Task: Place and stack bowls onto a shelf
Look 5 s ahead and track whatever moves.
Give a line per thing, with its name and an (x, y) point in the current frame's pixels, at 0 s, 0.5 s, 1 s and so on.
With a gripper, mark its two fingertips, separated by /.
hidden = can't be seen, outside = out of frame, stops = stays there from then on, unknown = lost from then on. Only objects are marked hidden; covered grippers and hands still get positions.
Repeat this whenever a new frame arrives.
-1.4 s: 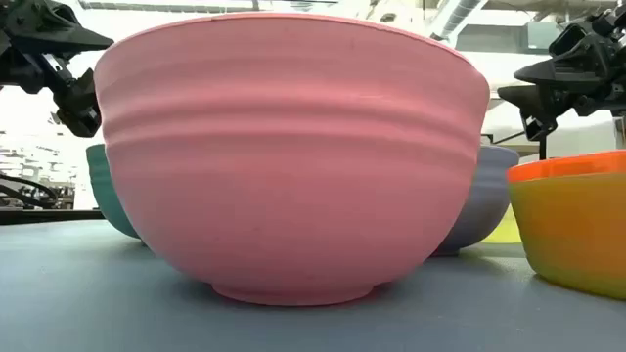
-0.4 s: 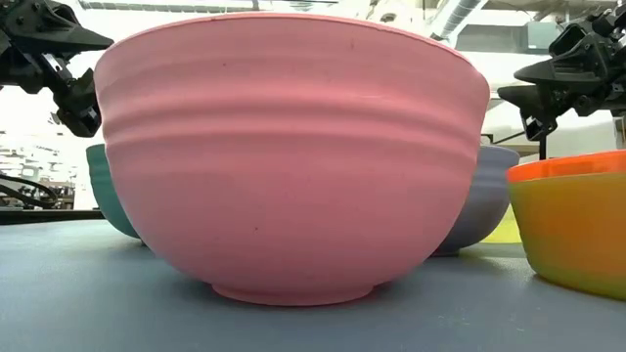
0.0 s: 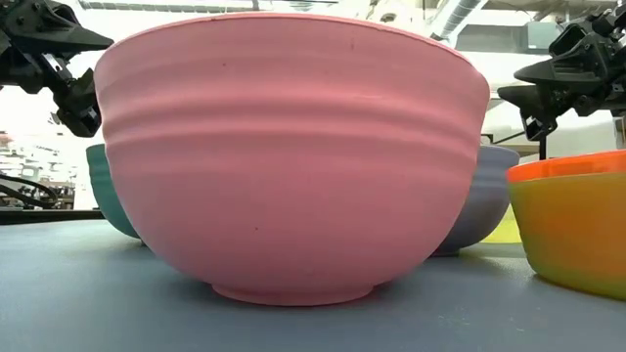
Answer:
small yellow bowl: (509, 218) (509, 218) (509, 218) (509, 218) (509, 218) (509, 218) (509, 218) (509, 218) (510, 220) (490, 131) hidden
left gripper: (114, 42)/(127, 81) (126, 48)/(130, 88) (137, 54)/(134, 95) (149, 61)/(137, 102) (170, 86)/(152, 114) (192, 112)/(168, 127) (206, 133)/(179, 142) (204, 138)/(179, 146) stops
right gripper: (514, 74)/(497, 91) (510, 61)/(496, 81) (506, 47)/(496, 71) (502, 33)/(495, 62) (521, 83)/(510, 94) (539, 132)/(524, 127) (533, 177)/(521, 163) (520, 205)/(513, 191) (514, 216)/(511, 209) (497, 130)/(494, 125) (421, 108)/(418, 104)

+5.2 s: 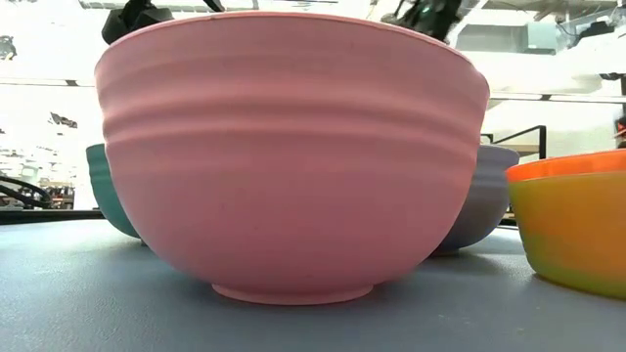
left gripper: (203, 139)/(178, 147) (203, 139)/(178, 147) (203, 139)/(178, 147) (203, 139)/(178, 147) (203, 139)/(178, 147) (203, 139)/(177, 147) (199, 139)/(173, 147) (194, 140)/(169, 148) (187, 142)/(162, 150) stops
right gripper: (377, 122)/(374, 118) (360, 155)/(357, 149) (347, 181)/(344, 174) outside outside outside outside (621, 210)/(599, 191) (617, 218)/(597, 198) (615, 218)/(603, 206) (610, 216)/(601, 207)

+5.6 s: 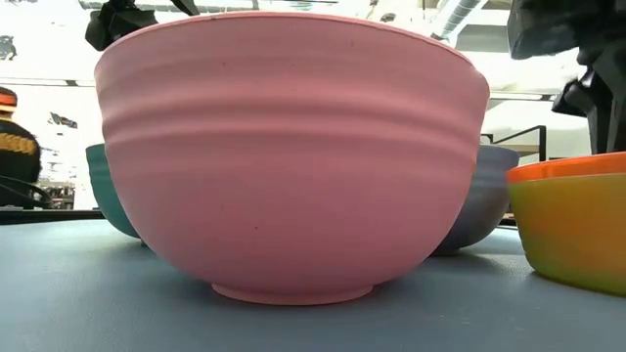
small orange bowl: (620, 217) (620, 217) (616, 193) (612, 169) (599, 144) (581, 118) (529, 189) (525, 212) (523, 214) (520, 211) (497, 162)
translucent green bowl: (620, 234) (620, 234) (616, 210) (613, 186) (600, 158) (582, 129) (529, 196) (525, 220) (523, 221) (520, 218) (497, 169)
blue ribbed bowl: (429, 198) (429, 198) (429, 198) (429, 198) (426, 199) (420, 199) stops
right gripper: (610, 217)/(603, 209) (614, 221)/(606, 213) (604, 198)/(597, 191) (594, 175)/(587, 168) (581, 152)/(575, 145) (565, 127)/(560, 122) (527, 192)/(523, 188) (521, 212)/(518, 208) (520, 212)/(517, 208) (524, 212)/(521, 208) (502, 164)/(498, 160)

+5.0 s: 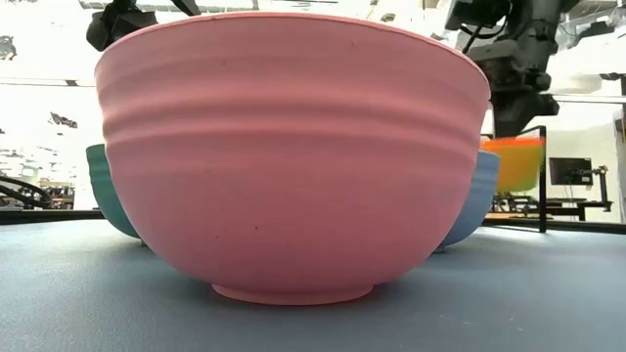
small orange bowl: (497, 162) (507, 155) (491, 142) (486, 152) (489, 180) (491, 208) (492, 213) (492, 213) (492, 213) (491, 213) (482, 209)
translucent green bowl: (497, 169) (508, 162) (491, 149) (486, 160) (489, 186) (491, 213) (492, 218) (492, 218) (492, 218) (491, 218) (482, 214)
right gripper: (502, 164)/(498, 160) (513, 156)/(509, 153) (503, 145)/(498, 141) (497, 144)/(491, 140) (495, 150)/(485, 146) (492, 157)/(479, 151) (484, 174)/(471, 167) (485, 193)/(471, 185) (486, 204)/(474, 196) (486, 211)/(477, 204) (483, 205)/(479, 201)

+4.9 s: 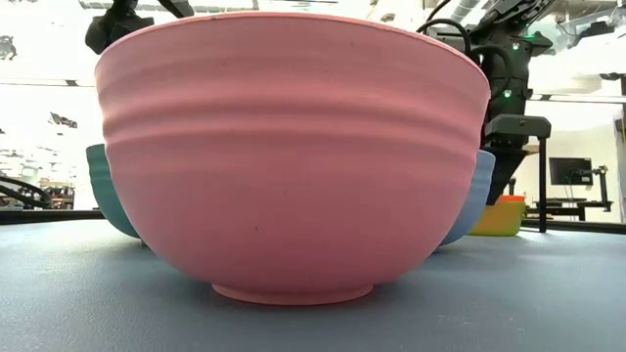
small orange bowl: (485, 213) (468, 193) (487, 182) (480, 192) (472, 207) (471, 213) stops
translucent green bowl: (485, 218) (468, 198) (486, 189) (479, 198) (471, 213) (471, 219) stops
right gripper: (486, 211)/(481, 206) (471, 182)/(468, 178) (485, 171)/(480, 167) (481, 176)/(472, 170) (481, 176)/(467, 169) (483, 176)/(469, 170) (481, 183)/(468, 175) (480, 191)/(467, 184) (478, 198)/(466, 190) (475, 195)/(464, 188) (473, 199)/(464, 192)

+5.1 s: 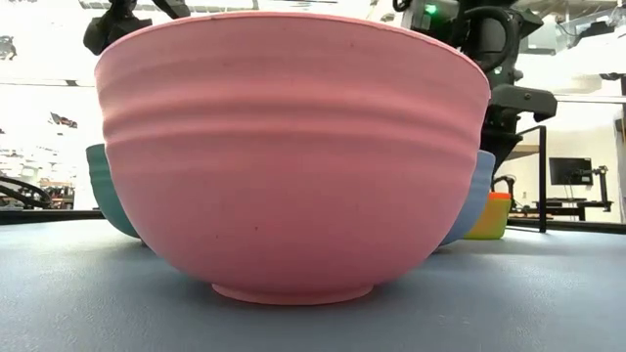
small orange bowl: (468, 213) (467, 213) (465, 213) hidden hidden (471, 147) hidden hidden hidden hidden hidden
translucent green bowl: (468, 219) (467, 219) (465, 219) hidden hidden (458, 204) (460, 219) stops
right gripper: (472, 200)/(465, 194) (470, 198)/(466, 193) (467, 187)/(463, 183) (457, 146)/(453, 142) (457, 137)/(454, 133) (424, 128)/(420, 124) (355, 128)/(351, 124) (324, 148)/(320, 144) (313, 167)/(309, 162) stops

